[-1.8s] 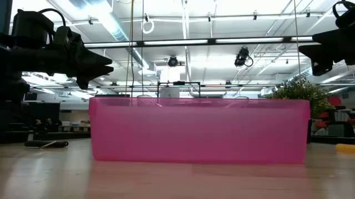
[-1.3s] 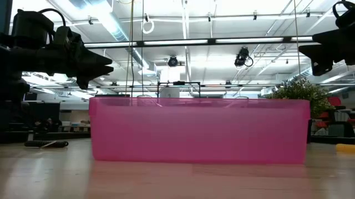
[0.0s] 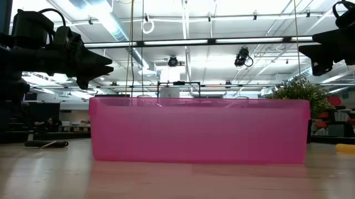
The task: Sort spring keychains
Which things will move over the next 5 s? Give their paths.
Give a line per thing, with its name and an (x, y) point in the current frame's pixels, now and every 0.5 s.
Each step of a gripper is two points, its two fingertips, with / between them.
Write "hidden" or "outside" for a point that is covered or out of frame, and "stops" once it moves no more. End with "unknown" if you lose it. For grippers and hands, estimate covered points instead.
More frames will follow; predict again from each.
right gripper: (312, 38)/(298, 49) (312, 38)/(298, 49) (312, 38)/(298, 49) (312, 38)/(298, 49) (312, 38)/(298, 49) (312, 38)/(298, 49) (312, 38)/(298, 49) (312, 38)/(298, 49) (312, 38)/(298, 49) (312, 38)/(298, 49) (322, 8)/(307, 11)

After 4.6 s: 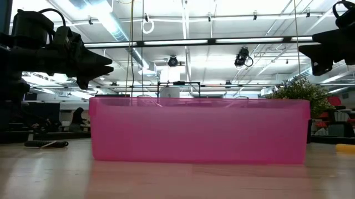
right gripper: (312, 38)/(298, 49) (325, 0)/(310, 2) outside outside outside outside outside outside outside outside outside

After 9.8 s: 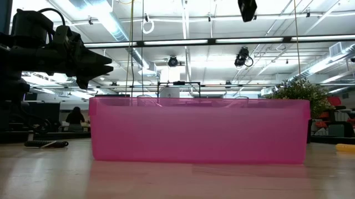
black spring keychain: hidden (203, 11) (192, 103) (186, 150) stops
yellow spring keychain: (348, 149) (348, 149) (348, 149) (348, 149) (348, 149) (348, 149) (345, 148) (342, 148) (341, 148) hidden (231, 67)
right gripper: outside (207, 1)/(206, 5) (225, 2)/(222, 13) (260, 32)/(255, 43) (303, 80)/(298, 86) (346, 129)/(340, 129) (352, 143)/(346, 141) (348, 148)/(343, 146) (325, 138)/(322, 136) (275, 104)/(273, 104) (235, 66)/(235, 69)

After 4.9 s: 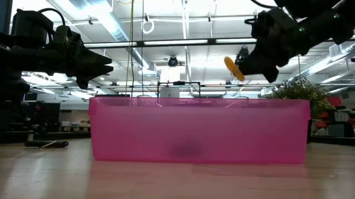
yellow spring keychain: (234, 69) (221, 59) (218, 59) hidden hidden hidden hidden hidden hidden hidden hidden
right gripper: (239, 69)/(237, 71) (223, 58)/(224, 61) (220, 57)/(222, 61) (219, 58)/(222, 64) (246, 62)/(246, 65) (280, 65)/(277, 66) (313, 69)/(307, 66) outside outside outside (354, 148)/(354, 145)

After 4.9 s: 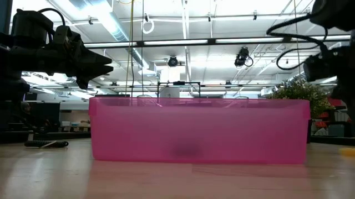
yellow spring keychain: (351, 152) (351, 152) (341, 145) (332, 139) (309, 123) (266, 94) (223, 65) (209, 60) (207, 59) hidden hidden
right gripper: (354, 148)/(354, 145) (354, 149)/(354, 146) (346, 142)/(343, 140) (336, 136)/(332, 134) (313, 120)/(308, 120) (269, 92)/(267, 93) (226, 64)/(226, 67) (211, 60)/(212, 63) (208, 57)/(209, 60) stops

